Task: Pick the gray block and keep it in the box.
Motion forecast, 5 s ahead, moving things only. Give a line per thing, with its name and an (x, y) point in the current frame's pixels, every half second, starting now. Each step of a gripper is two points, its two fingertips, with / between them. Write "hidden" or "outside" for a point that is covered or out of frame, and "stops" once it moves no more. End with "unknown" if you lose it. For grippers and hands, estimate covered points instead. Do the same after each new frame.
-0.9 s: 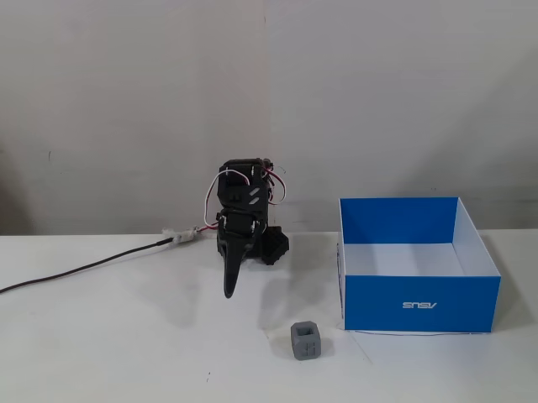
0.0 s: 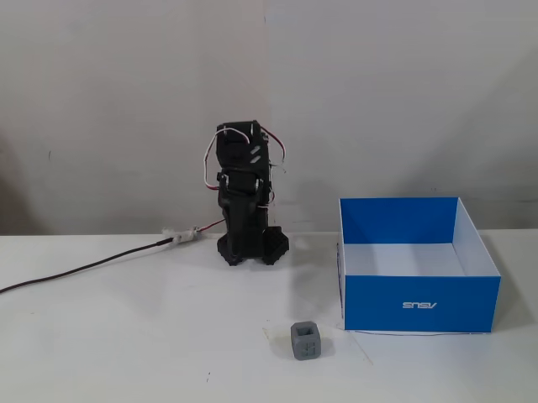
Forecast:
gray block: (306, 340) (306, 340) (306, 340) (306, 340) (288, 313) (337, 203) hidden hidden hidden hidden hidden
gripper: (236, 258)/(236, 258) (273, 258)/(277, 256) (292, 303)/(310, 320) (297, 331)/(311, 350) (283, 315)/(289, 324) (326, 207)/(335, 204) (361, 231)/(377, 228) (305, 246)/(305, 246) (214, 276)/(214, 276) (234, 290)/(234, 290) (244, 297)/(244, 297)

